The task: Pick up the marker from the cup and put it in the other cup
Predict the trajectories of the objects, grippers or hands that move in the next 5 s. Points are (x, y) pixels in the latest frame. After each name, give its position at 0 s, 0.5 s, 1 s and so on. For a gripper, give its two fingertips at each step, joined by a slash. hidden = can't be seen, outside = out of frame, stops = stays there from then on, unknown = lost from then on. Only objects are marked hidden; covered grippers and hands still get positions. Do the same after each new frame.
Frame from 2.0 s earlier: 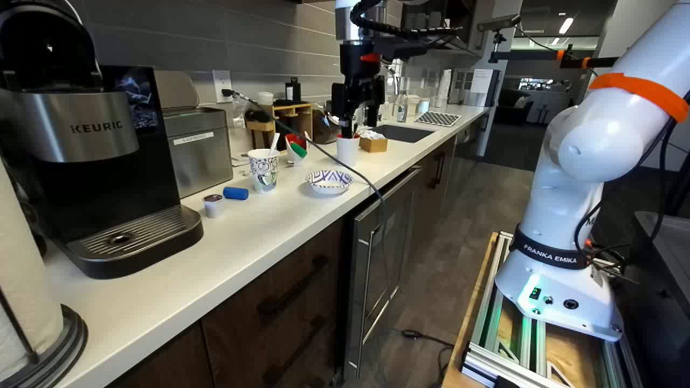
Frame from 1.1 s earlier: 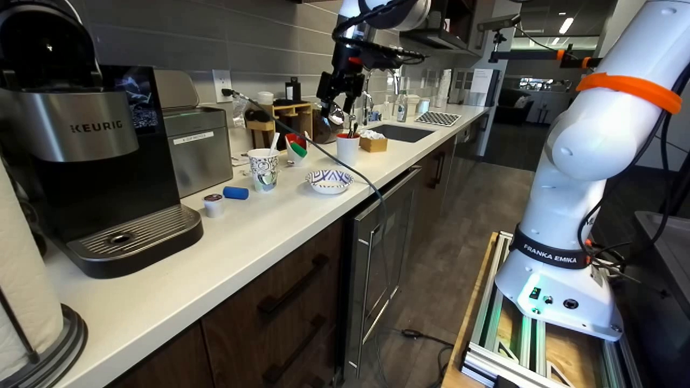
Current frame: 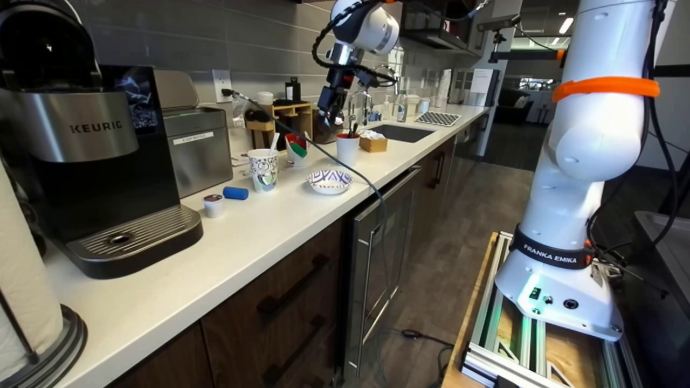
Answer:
gripper: (331, 122)/(321, 124) (336, 125)/(328, 128) (344, 128)/(341, 128) (343, 122)/(340, 121) (342, 126)/(337, 125) (349, 132)/(345, 132) (357, 126)/(353, 125) (351, 128)/(349, 127) (351, 131)/(349, 130) (351, 135)/(350, 135) (352, 135)/(352, 135)

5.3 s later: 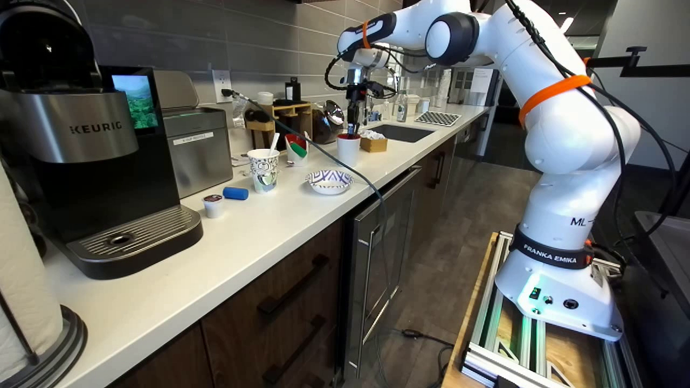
marker with black cap: (350, 143) (348, 142) (346, 141) (345, 142) (346, 141) (346, 131) (349, 112) (349, 107) (350, 104) (348, 101) (326, 91)
gripper: (352, 135)/(351, 135) (351, 132)/(350, 132) (348, 133)/(347, 133) (348, 132)/(346, 133) (351, 132)/(350, 133) (351, 125)/(351, 125) (351, 104)/(351, 104) (356, 91)/(356, 91) (354, 84)/(356, 84) (358, 85)/(359, 85) (332, 71)/(333, 71)

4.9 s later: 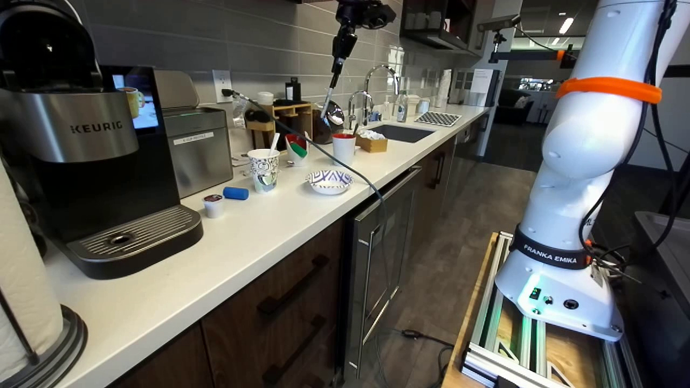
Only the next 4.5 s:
marker with black cap: (330, 93) (300, 82) (277, 88) (271, 109) (263, 125) (263, 136) (263, 154) (261, 167) (264, 166) (272, 167)
gripper: (336, 74)/(337, 74) (307, 56)/(308, 57) (281, 59)/(283, 61) (272, 85)/(274, 87) (262, 101)/(264, 103) (261, 110)/(264, 111) (259, 112)/(262, 113) (255, 106)/(269, 113) (270, 94)/(289, 101) (308, 88)/(324, 91)

